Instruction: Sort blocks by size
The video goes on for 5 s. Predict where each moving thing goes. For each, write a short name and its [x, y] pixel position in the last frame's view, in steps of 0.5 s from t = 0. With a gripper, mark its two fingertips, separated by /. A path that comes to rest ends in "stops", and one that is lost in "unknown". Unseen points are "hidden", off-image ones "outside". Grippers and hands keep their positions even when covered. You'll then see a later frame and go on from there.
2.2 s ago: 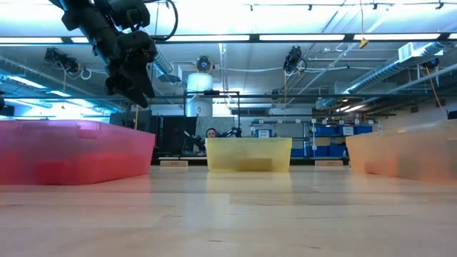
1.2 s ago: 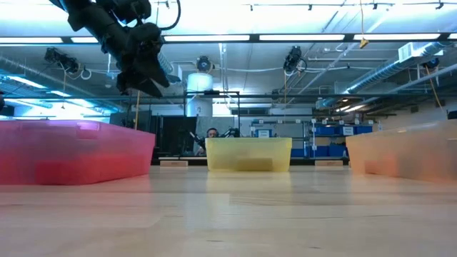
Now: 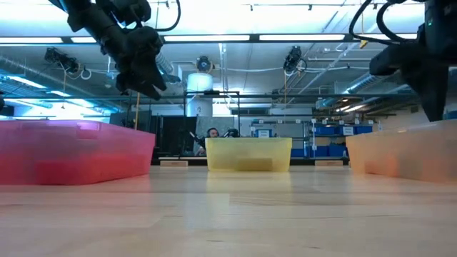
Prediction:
small wooden block: hidden hidden hidden hidden hidden hidden hidden hidden [288, 114] [243, 129] hidden
robot's left gripper: [161, 98]/[167, 89] [163, 95]/[170, 85] [164, 88]/[174, 78] [161, 99]/[173, 90] [160, 100]/[172, 91] [160, 100]/[172, 91] [159, 100]/[172, 91] [160, 99]/[172, 91] [167, 93]/[179, 83] [167, 92]/[178, 84] [170, 105]/[187, 97]
robot's right gripper: [442, 128]/outside [373, 90]/[408, 102] [317, 69]/[335, 80] [303, 116]/[315, 118] [352, 149]/[358, 146] [366, 163]/[369, 160] [368, 169]/[371, 168] [362, 150]/[365, 149] [279, 103]/[283, 106] [239, 124]/[244, 126] [239, 126]/[245, 130]

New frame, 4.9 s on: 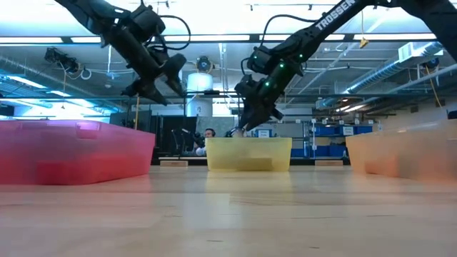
long wooden block: [174, 163] [174, 163] [174, 163] [174, 161] [174, 157] [174, 153] [199, 125] [228, 116] [239, 133] hidden hidden
robot's left gripper: [167, 104]/[183, 97] [170, 118]/[187, 106] [182, 132]/[189, 128] [181, 152]/[178, 151] [178, 165]/[173, 167] [174, 159]/[174, 160] [201, 128]/[203, 127] [228, 117]/[231, 117] [233, 119]/[238, 119] [234, 96]/[240, 95] [221, 84]/[226, 77]
robot's right gripper: [238, 127]/[244, 130] [241, 127]/[248, 131] [244, 129]/[250, 133] [248, 131]/[254, 135] [248, 131]/[255, 135] [256, 126]/[263, 130] [280, 97]/[286, 101] [298, 107]/[305, 112] [299, 110]/[305, 114] [288, 102]/[294, 106] [285, 93]/[295, 96]

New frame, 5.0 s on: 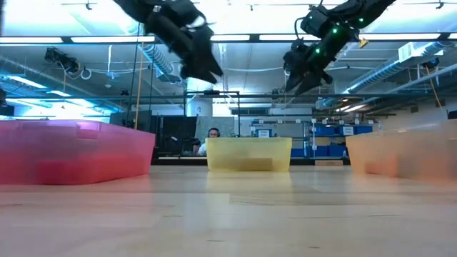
long wooden block: [328, 163] [328, 163] [330, 162] [330, 162] [328, 163] [325, 158] [286, 125] hidden hidden hidden hidden
robot's left gripper: [221, 84]/[226, 77] [186, 68]/[192, 56] [186, 60]/[191, 46] [186, 60]/[191, 45] [187, 59]/[191, 44] [184, 61]/[189, 46] [169, 57]/[172, 45] [168, 58]/[173, 46] [153, 69]/[156, 55] [130, 82]/[125, 65] [119, 85]/[108, 70]
robot's right gripper: [285, 93]/[295, 96] [302, 128]/[316, 128] [316, 154]/[327, 153] [322, 168]/[334, 166] [322, 167]/[331, 167] [329, 165]/[333, 165] [293, 120]/[298, 121] [258, 132]/[262, 134] [260, 116]/[276, 122] [276, 62]/[294, 72] [311, 30]/[328, 41]

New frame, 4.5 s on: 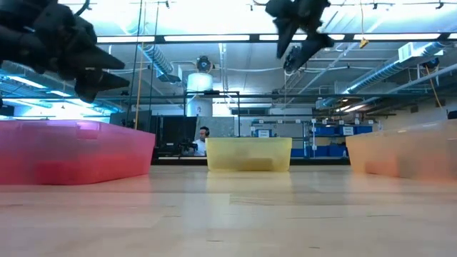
robot's left gripper: [130, 82]/[125, 65] [119, 85]/[108, 70] [118, 59]/[106, 42] [118, 50]/[105, 31] stops
robot's right gripper: [276, 62]/[294, 72] [311, 30]/[328, 41] [343, 33]/[361, 44] outside outside outside outside outside outside outside outside

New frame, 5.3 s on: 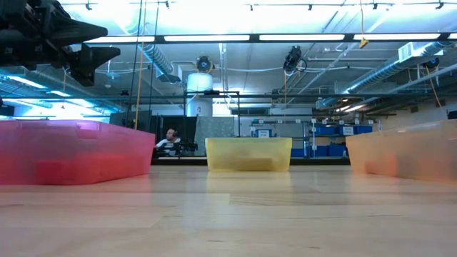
robot's right gripper: outside outside outside outside outside outside [438, 74]/[448, 79] [397, 66]/[399, 69] [335, 42]/[335, 42] [305, 61]/[305, 61] [335, 71]/[335, 71]

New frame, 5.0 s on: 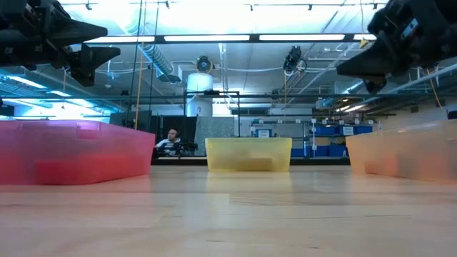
robot's right gripper: [335, 71]/[335, 71] [355, 61]/[354, 61] [365, 51]/[365, 52] [364, 58]/[363, 59] [363, 57]/[362, 59] [363, 50]/[361, 52] stops

